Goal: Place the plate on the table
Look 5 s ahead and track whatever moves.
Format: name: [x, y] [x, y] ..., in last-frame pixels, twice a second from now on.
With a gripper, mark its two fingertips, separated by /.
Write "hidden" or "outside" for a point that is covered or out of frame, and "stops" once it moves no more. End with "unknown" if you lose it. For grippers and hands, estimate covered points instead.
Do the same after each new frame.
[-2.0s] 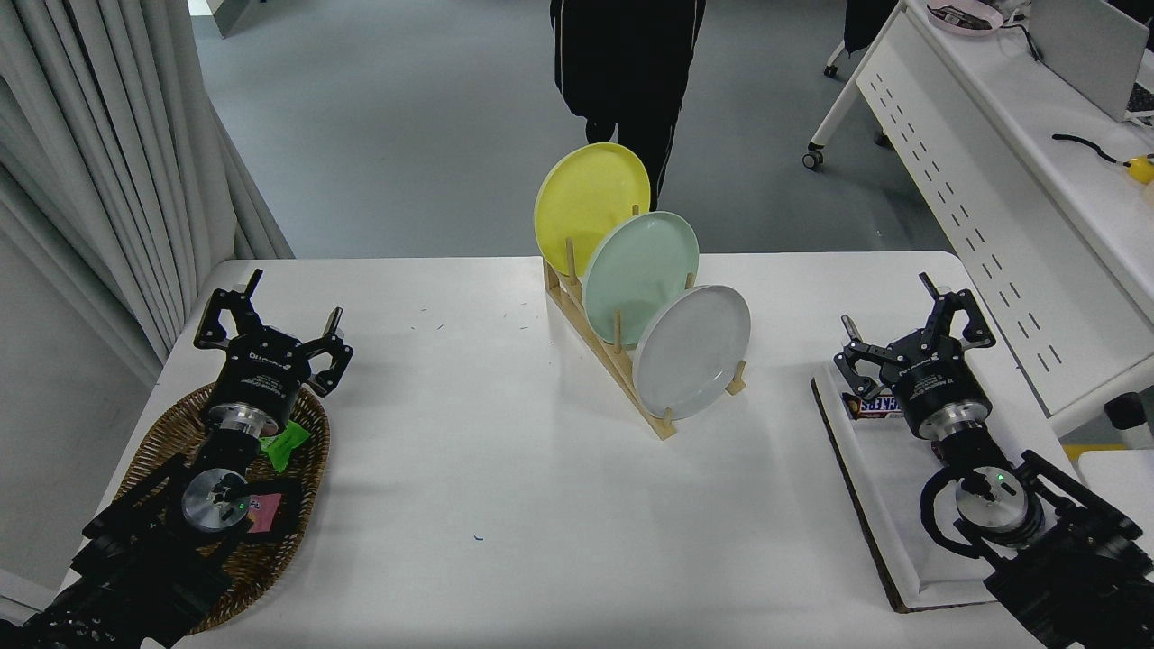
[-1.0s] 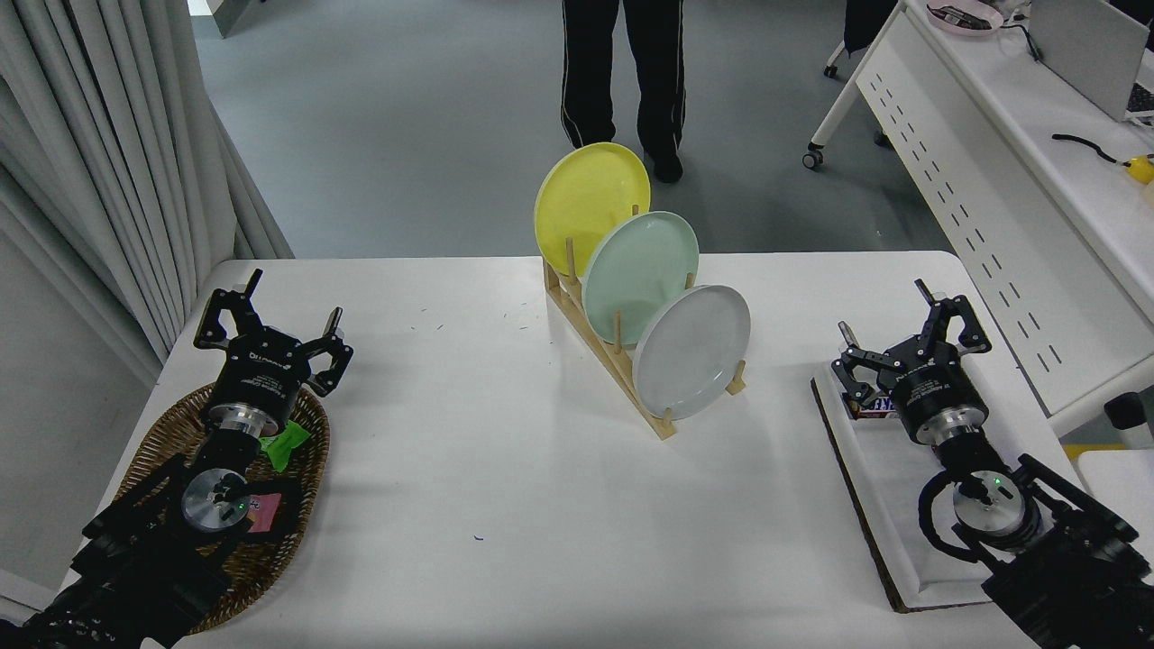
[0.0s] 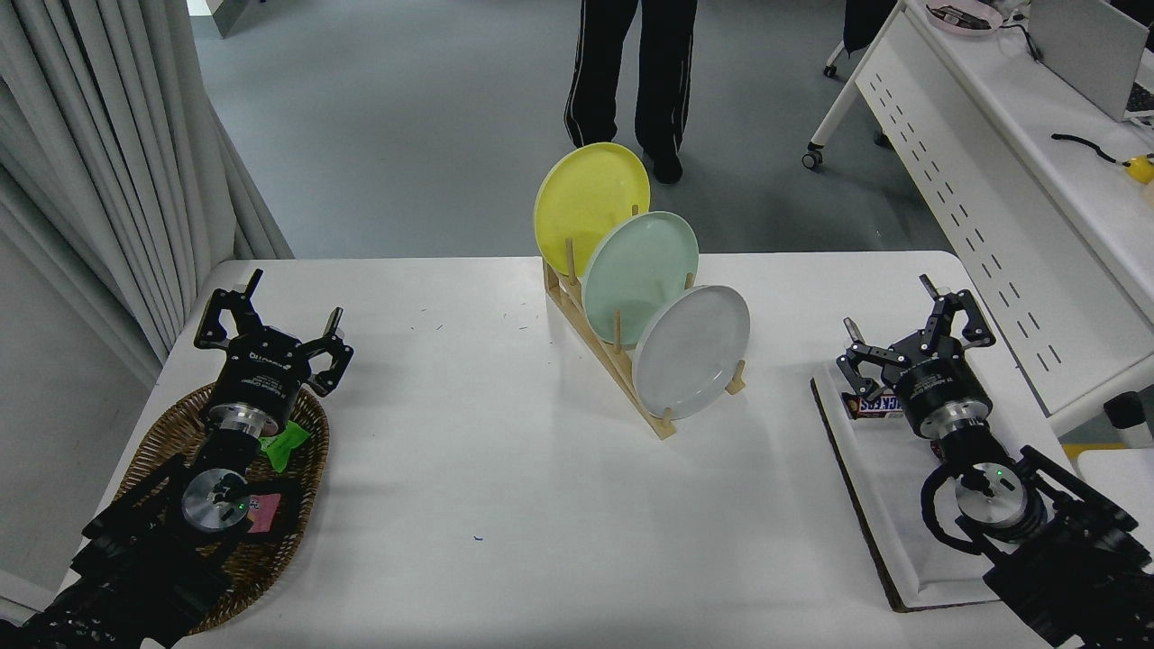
robot's right gripper: [930, 280]/[860, 318] [874, 277]/[823, 331] [859, 255]/[825, 321] [846, 254]/[837, 328] [785, 255]/[789, 328] [719, 238]/[724, 310] [700, 236]/[705, 307] [687, 253]/[694, 309] [679, 263]/[682, 295] [681, 270]/[683, 294] [681, 272]/[682, 288]

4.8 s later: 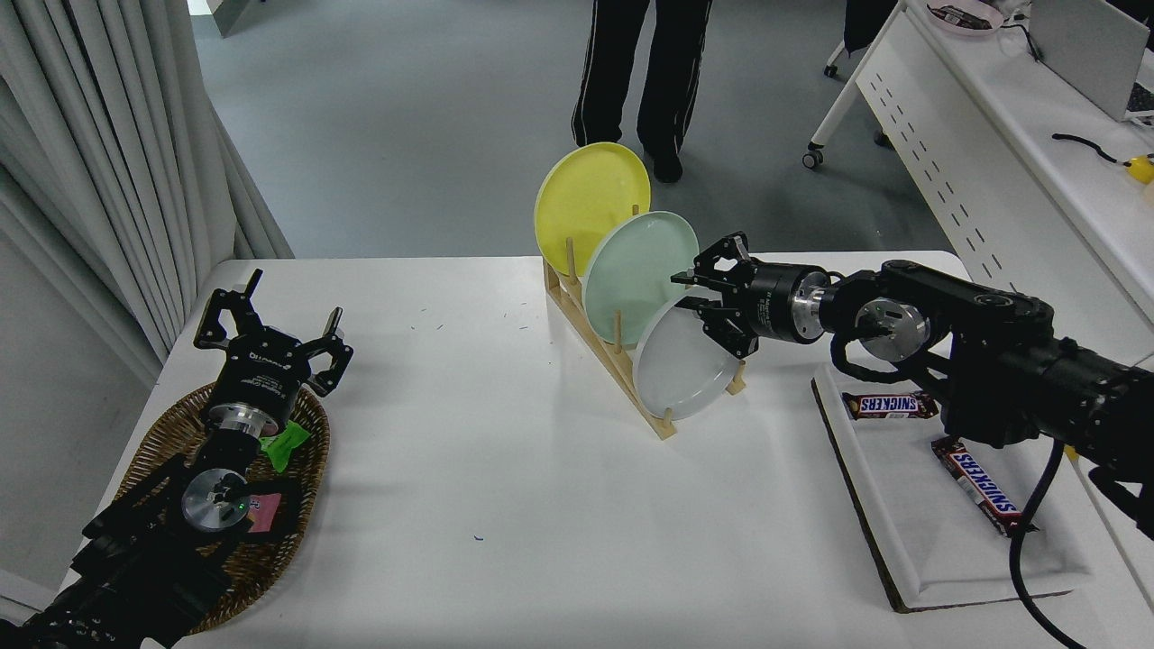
grey plate: [692, 352] [691, 352] [682, 355] [680, 353] [698, 319] [692, 289] [662, 318] [667, 441] [633, 500] [604, 526] [593, 542]
robot's right gripper: [680, 271]/[682, 289] [682, 276]/[683, 286] [684, 283]/[684, 283] [684, 282]/[684, 282] [710, 240]/[710, 240] [727, 208]/[727, 208] [718, 241]/[718, 241] [724, 384]/[724, 384] [693, 450]/[693, 450] [665, 483]/[665, 483] [649, 503]/[649, 503]

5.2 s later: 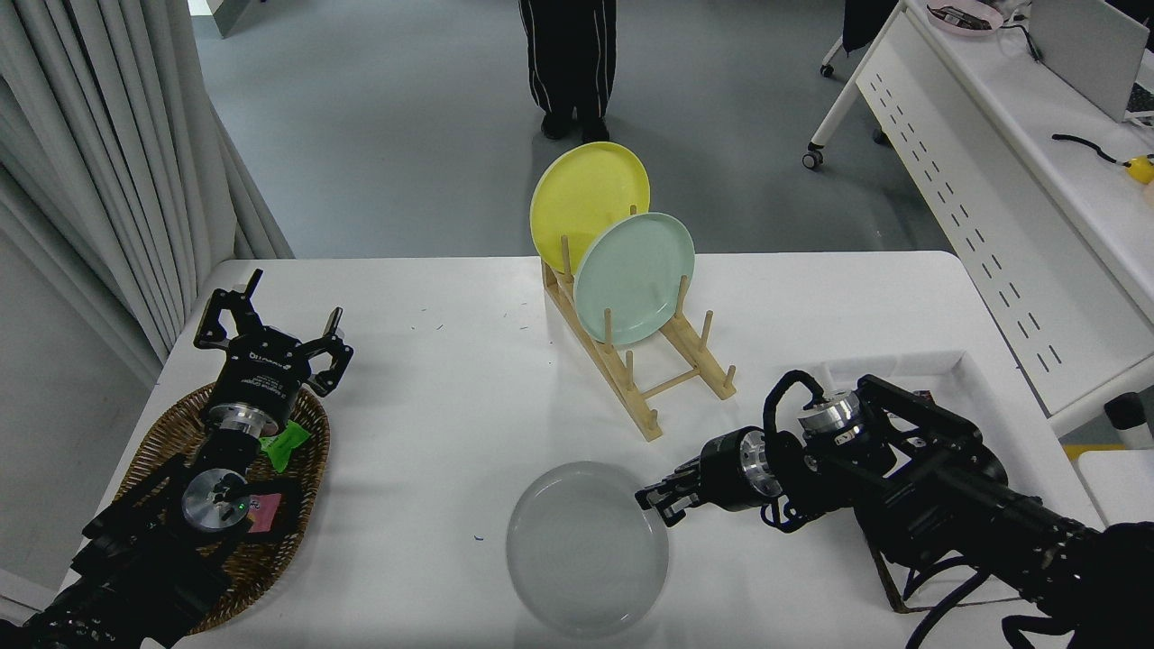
robot's right gripper: [649, 507]/[649, 507] [653, 507]/[653, 507] [659, 510]/[658, 511] [687, 484]/[645, 523] [665, 444]/[623, 483] [602, 392]/[576, 452] [652, 268]/[612, 330] [828, 144]/[757, 195] [924, 163]/[853, 223] [978, 227]/[906, 275] [951, 271]/[878, 309]

